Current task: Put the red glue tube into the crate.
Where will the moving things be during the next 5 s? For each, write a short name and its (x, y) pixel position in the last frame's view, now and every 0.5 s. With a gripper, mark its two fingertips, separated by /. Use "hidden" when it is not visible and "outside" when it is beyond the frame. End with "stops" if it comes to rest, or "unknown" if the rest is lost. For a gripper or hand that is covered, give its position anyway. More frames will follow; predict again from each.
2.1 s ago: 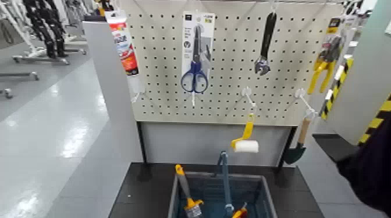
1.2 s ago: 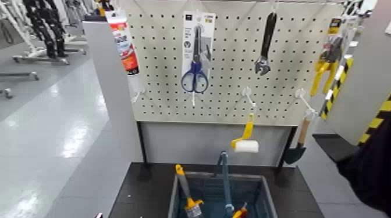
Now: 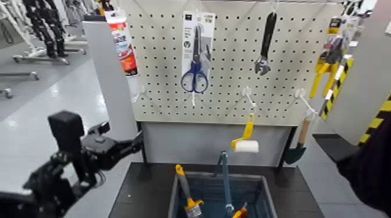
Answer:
red glue tube: (126, 51) (126, 51) (126, 51) (126, 51) (126, 51) (127, 49) (128, 47) (128, 43) (134, 33) (156, 34) (179, 60)
robot's left gripper: (109, 126)/(142, 135) (107, 99)/(135, 107) (113, 71)/(136, 80) (118, 54)/(136, 63) (126, 55)/(138, 62) (132, 55)/(135, 57) (131, 53)/(134, 55) (130, 47)/(132, 48) (133, 34)/(134, 35) (161, 36)/(163, 37) (188, 65)/(190, 65)

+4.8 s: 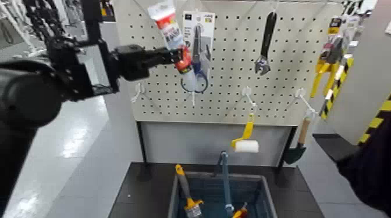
red glue tube: (176, 46) (184, 81) (193, 116) (201, 150) (198, 172) (200, 185) (203, 197) (212, 205) (231, 211) (238, 214) (238, 214)
robot's left gripper: (179, 53)/(181, 53) (196, 84)/(197, 84) (203, 118)/(204, 118) (202, 152)/(203, 152) (198, 173)/(199, 173) (197, 186)/(199, 186) (196, 189)/(199, 190) (188, 183)/(200, 188) (177, 168)/(195, 177) (142, 155)/(171, 172) (111, 190)/(147, 203)

